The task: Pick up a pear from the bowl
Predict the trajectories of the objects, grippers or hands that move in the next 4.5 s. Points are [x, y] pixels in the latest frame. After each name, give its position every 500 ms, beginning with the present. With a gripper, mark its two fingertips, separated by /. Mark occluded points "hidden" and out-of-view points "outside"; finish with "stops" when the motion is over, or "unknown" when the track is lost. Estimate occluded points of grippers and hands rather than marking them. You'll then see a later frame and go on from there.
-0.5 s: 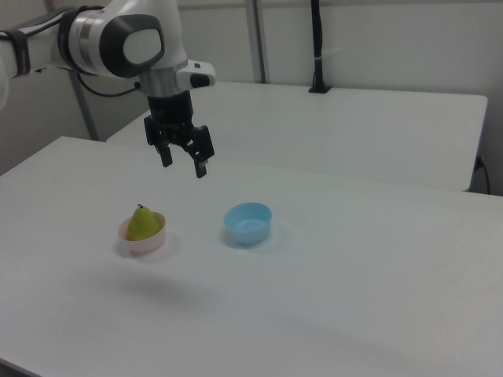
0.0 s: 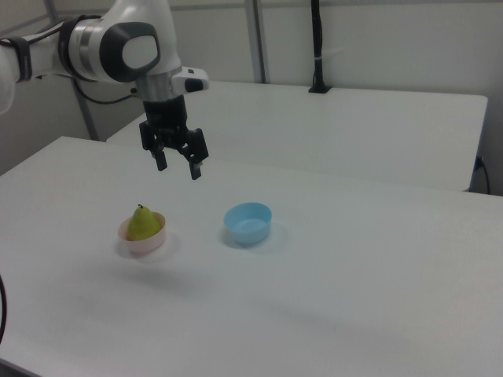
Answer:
green pear: [143, 225] [142, 227] [141, 229] [140, 229] [146, 219] [171, 220] [197, 220] [216, 231] [221, 254] [222, 269]
gripper: [197, 178]/[166, 170] [153, 199]/[122, 198] [157, 224]/[127, 224] [157, 230]/[140, 232] [156, 211]/[139, 213] [172, 176]/[153, 177] [225, 196]/[204, 195] [238, 235]/[219, 234] [238, 247]/[217, 246] [244, 231]/[210, 230]

